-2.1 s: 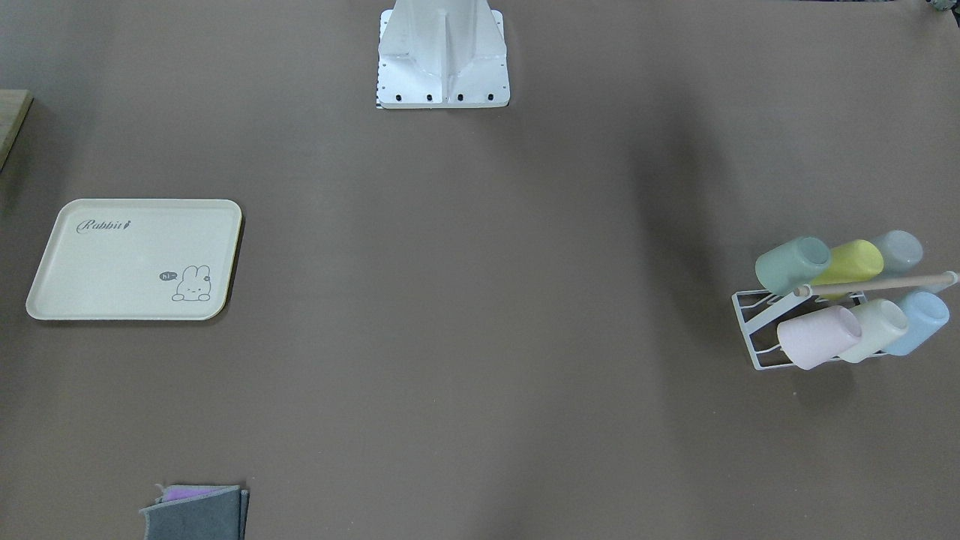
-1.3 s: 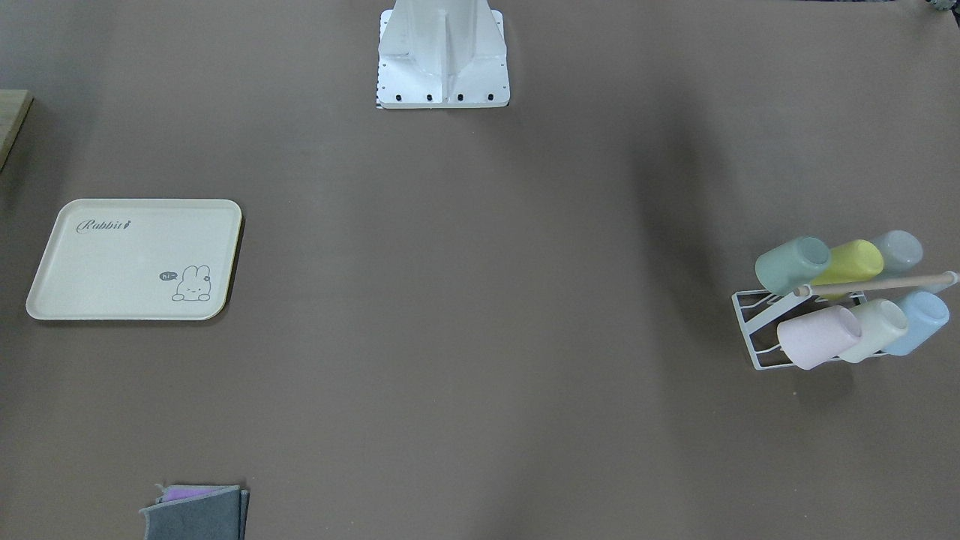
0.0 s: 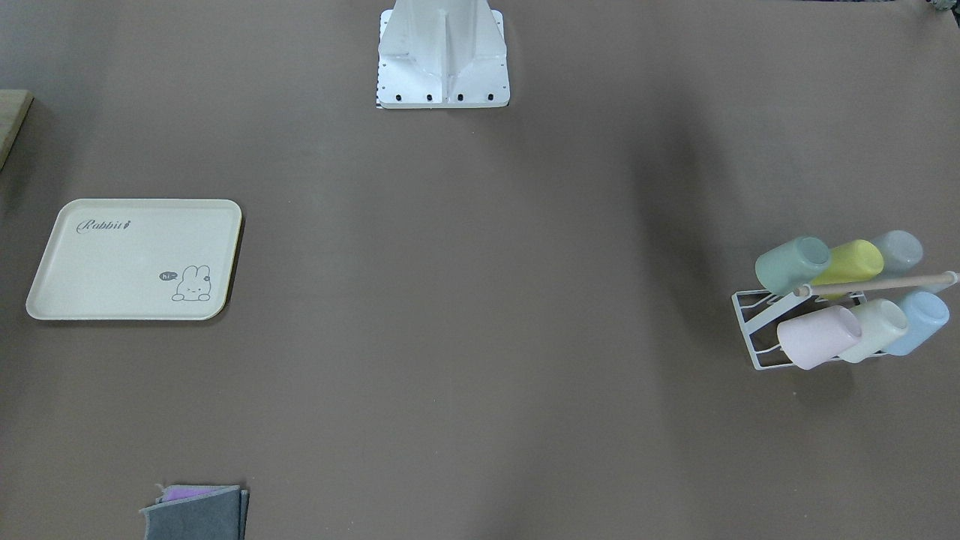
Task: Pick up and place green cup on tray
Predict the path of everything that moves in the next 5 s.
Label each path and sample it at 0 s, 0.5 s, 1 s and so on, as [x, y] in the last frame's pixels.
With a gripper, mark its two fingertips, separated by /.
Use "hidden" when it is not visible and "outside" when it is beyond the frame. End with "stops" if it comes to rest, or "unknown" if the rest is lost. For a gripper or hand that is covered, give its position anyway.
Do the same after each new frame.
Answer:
robot's left gripper: outside outside outside outside/[952, 177] outside/[907, 172] [937, 202]/[865, 174] [882, 220]/[823, 190] [841, 243]/[807, 209] [818, 264]/[811, 225] [788, 260]/[798, 219] [776, 258]/[793, 217]
robot's right gripper: outside outside outside outside outside outside outside outside [38, 285]/outside [56, 267]/[5, 266] [60, 246]/[12, 245]

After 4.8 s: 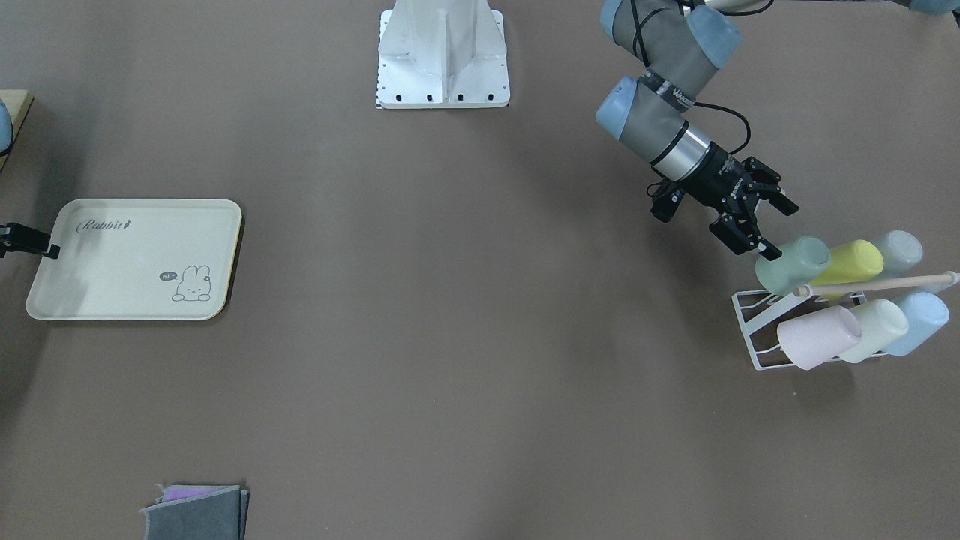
white rabbit tray: [135, 260] [135, 260] [143, 259] [171, 257] [199, 255] [289, 251] [398, 247] [454, 246] stops
green cup: [792, 264] [792, 264] [792, 264] [792, 264] [792, 264] [794, 263] [796, 262] [805, 257] [827, 242] [856, 216] [851, 206]
robot's left gripper: [779, 256]/[795, 215] [772, 264]/[791, 223] [767, 281]/[785, 242] [774, 285]/[792, 247] [782, 292]/[799, 254] [787, 295]/[803, 257] [790, 294]/[803, 264] [796, 293]/[807, 266] [819, 282]/[828, 255] [848, 257]/[855, 230] [832, 246]/[837, 220]
robot's right gripper: [58, 250]/[9, 249] [66, 244]/[20, 244] [65, 244]/[35, 244] [55, 244]/[53, 245] [95, 241]/[92, 242] [222, 248]/[220, 248] [341, 238]/[339, 238] [371, 235]/[369, 235] [349, 248]/[326, 251] [181, 266]/[139, 266] outside

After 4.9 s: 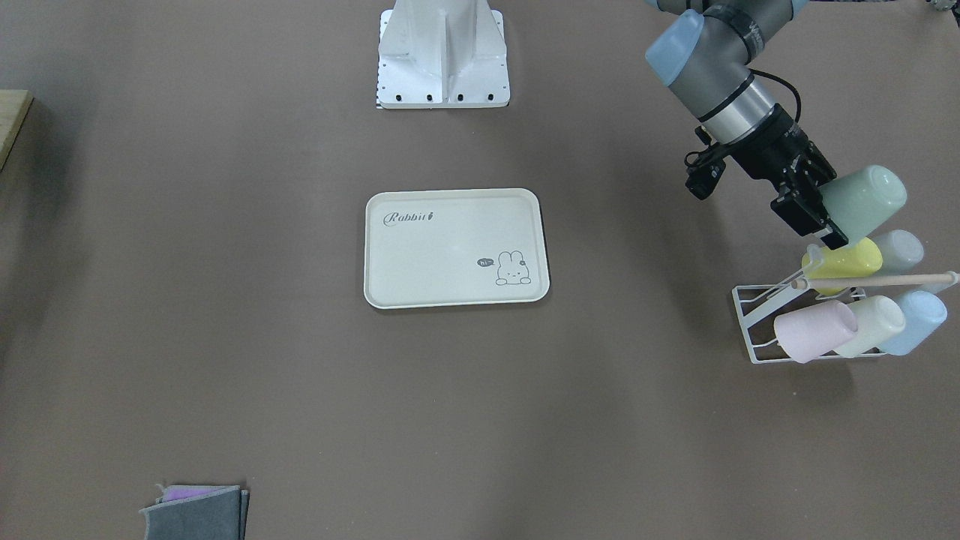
green cup: [859, 204] [780, 223] [700, 241] [618, 238] [535, 225] [475, 218] [451, 224] [451, 227] [451, 229] [450, 232] [446, 236]
robot's left gripper: [840, 245]/[846, 218] [745, 255]/[747, 234] [674, 271]/[676, 257] [586, 271]/[585, 260] [504, 239]/[497, 219] [451, 237]/[439, 209] [434, 241]/[421, 208] [437, 243]/[423, 211] [440, 249]/[425, 219] [441, 254]/[425, 224] [436, 257]/[420, 228]

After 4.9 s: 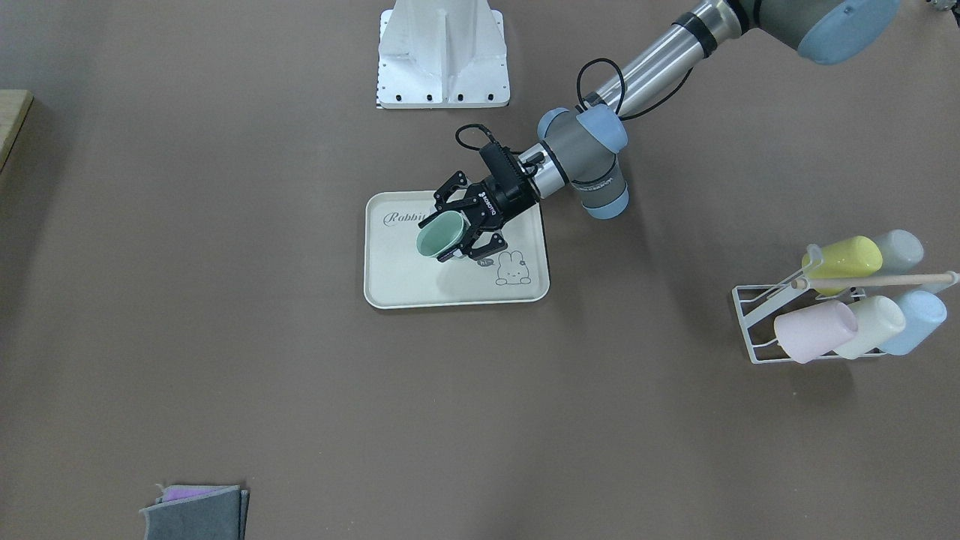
green cup: [446, 235] [446, 237] [451, 237] [464, 232] stops
robot's left gripper: [437, 257]/[421, 228] [431, 256]/[415, 227] [456, 262]/[432, 219] [473, 258]/[448, 215] [461, 245]/[436, 201] [452, 249]/[422, 206] [493, 260]/[458, 223] [594, 272]/[548, 250] [624, 277]/[576, 258] [679, 289]/[621, 260] [844, 276]/[772, 249]

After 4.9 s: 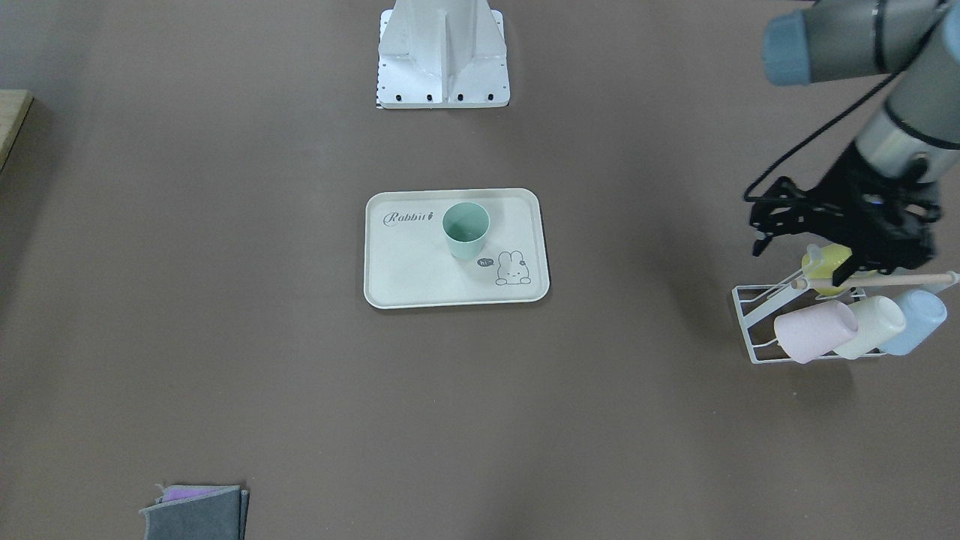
robot's left gripper: [823, 280]/[752, 251] outside/[910, 228] outside outside outside stops

